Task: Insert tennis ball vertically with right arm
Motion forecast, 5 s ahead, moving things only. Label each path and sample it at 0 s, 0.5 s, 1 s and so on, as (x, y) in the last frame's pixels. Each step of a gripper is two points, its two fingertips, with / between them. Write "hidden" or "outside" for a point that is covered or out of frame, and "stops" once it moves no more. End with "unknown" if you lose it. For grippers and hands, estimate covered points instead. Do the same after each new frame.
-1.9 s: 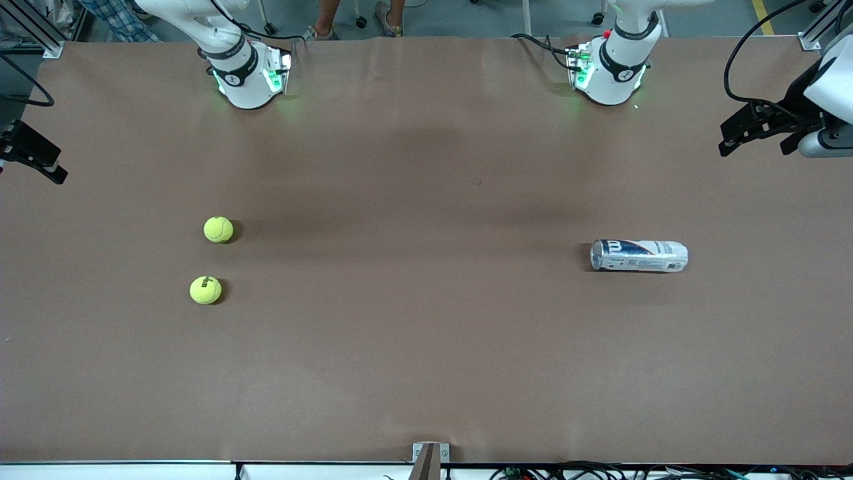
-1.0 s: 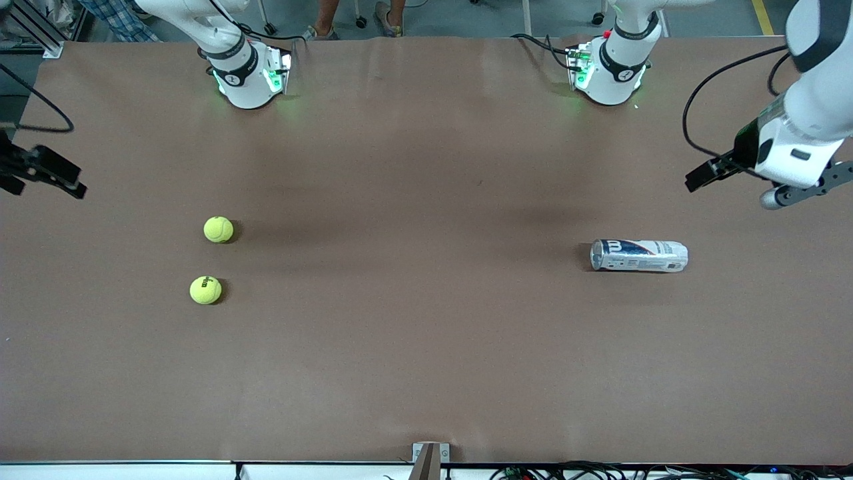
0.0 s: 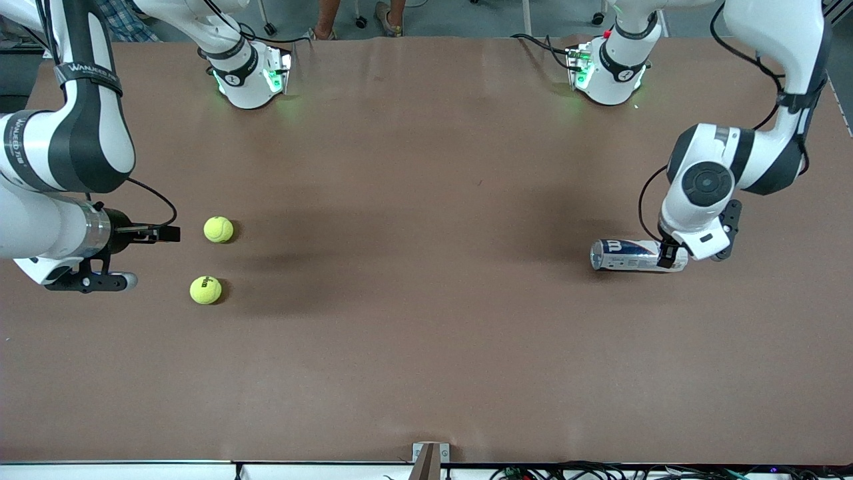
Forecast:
yellow tennis ball: (205, 289) (205, 289) (205, 289) (205, 289) (205, 289) (205, 289) (205, 289) (205, 289) (215, 282) (240, 266) (264, 249)
clear tennis ball can with white label: (638, 256) (638, 255) (638, 257) (637, 260) (622, 265) (568, 266) (497, 257) (455, 250) (431, 246) stops
robot's left gripper: (662, 259)/(671, 224) (654, 270)/(656, 236) (639, 276)/(640, 242) (639, 276)/(640, 250) (632, 281)/(633, 255) (569, 285)/(572, 258) (492, 276)/(496, 249) (434, 269)/(437, 243) (421, 264)/(424, 239) stops
robot's right gripper: (130, 235)/(176, 236) (127, 243)/(172, 244) (125, 255)/(170, 257) (138, 265)/(180, 267) (163, 283)/(202, 285) (171, 285)/(208, 287) (181, 283)/(217, 285) (186, 288)/(221, 289) (193, 288)/(219, 289) (193, 288)/(219, 287) (234, 253)/(263, 255)

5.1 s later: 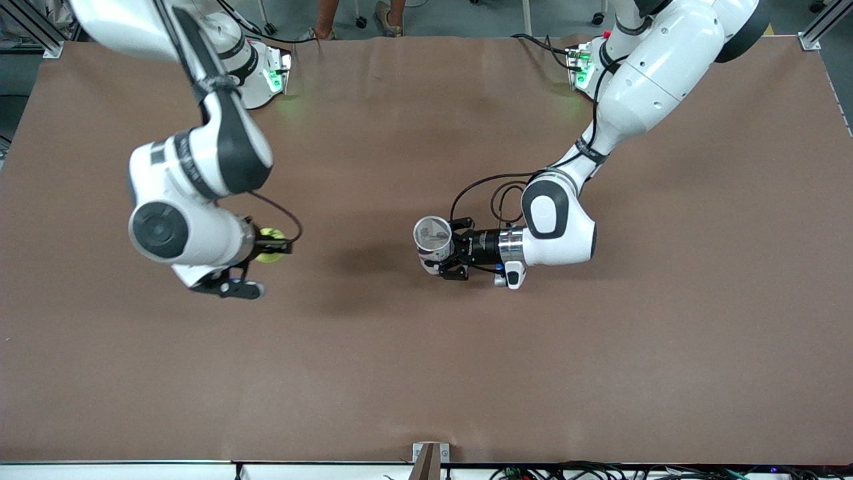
yellow tennis ball: (269, 245) (352, 217) (403, 215) (425, 222) (426, 228) (425, 234) stops
robot's right gripper: (254, 243)/(283, 246) (348, 202)/(376, 212) (397, 208)/(423, 219) (418, 214)/(443, 225) (415, 214)/(445, 228) (401, 217)/(438, 234) (277, 218)/(321, 229) (172, 227)/(212, 231) (174, 232)/(210, 233) (176, 233)/(211, 233) (188, 234)/(221, 233)

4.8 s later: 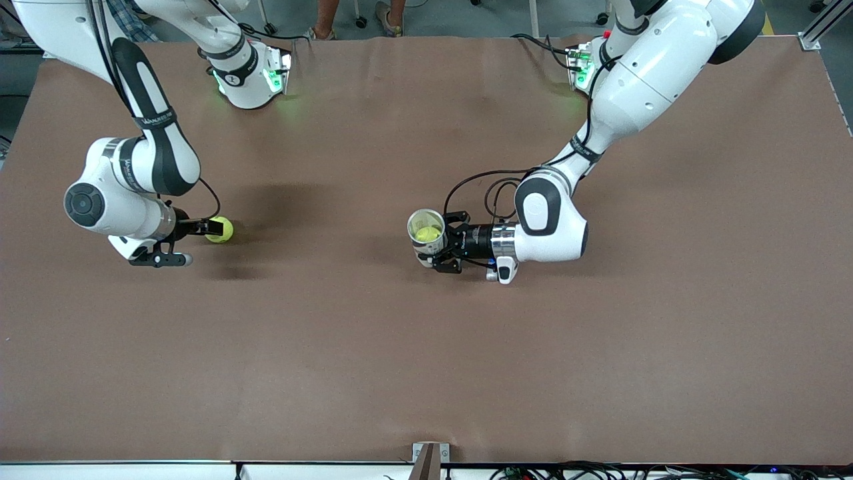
yellow tennis ball: (219, 229) (219, 229) (219, 229) (219, 229) (258, 214) (298, 198) (347, 202) (392, 214) (406, 219) (417, 223) (421, 227)
robot's right gripper: (185, 231)/(218, 231) (194, 234)/(227, 234) (200, 232)/(232, 232) (207, 232)/(229, 231) (211, 220)/(235, 217) (264, 202)/(293, 204) (339, 201)/(367, 209) (388, 214)/(416, 221) (400, 217)/(427, 224) (407, 219)/(433, 226) (404, 217)/(440, 225)

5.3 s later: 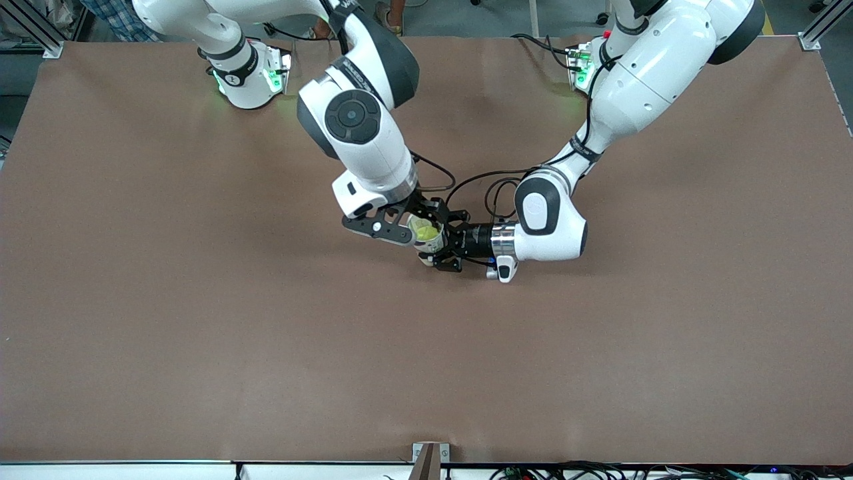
robot's left gripper: (418, 254)/(424, 228) (419, 254)/(424, 228) (419, 253)/(425, 227) (422, 257)/(429, 224) (429, 260)/(434, 226) (439, 259)/(445, 226) (455, 263)/(462, 230) (492, 270)/(507, 242) (533, 286)/(560, 268) (593, 294)/(627, 280) (655, 275)/(695, 265)
robot's right gripper: (394, 212)/(434, 222) (321, 182)/(365, 195) (228, 162)/(276, 170) (140, 177)/(189, 178) (65, 194)/(115, 189) (31, 205)/(87, 200) (30, 206)/(84, 206) (28, 205)/(82, 205) (24, 205)/(79, 205) (8, 202)/(66, 202) (17, 195)/(74, 195)

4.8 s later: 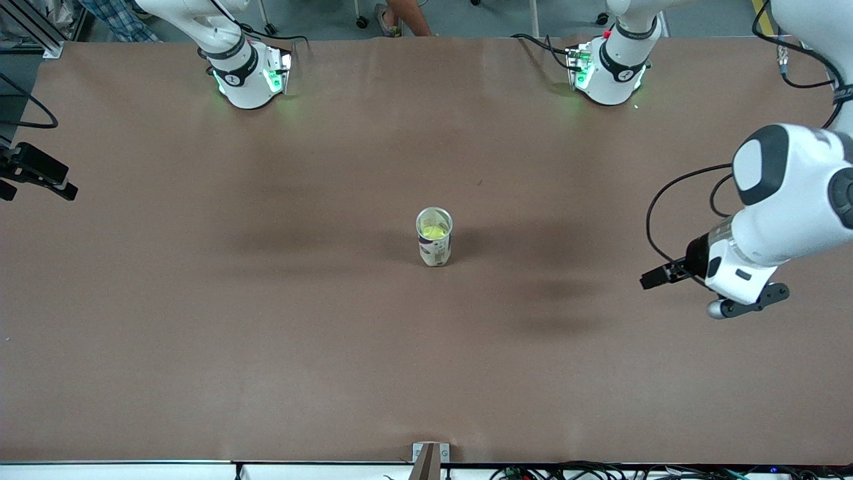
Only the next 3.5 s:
robot's left gripper: (643, 285)/(680, 273) (687, 252)/(733, 246) (707, 225)/(759, 223) (707, 214)/(759, 212) (713, 189)/(767, 189) (727, 163)/(783, 165) (730, 151)/(788, 153) (731, 151)/(788, 150)

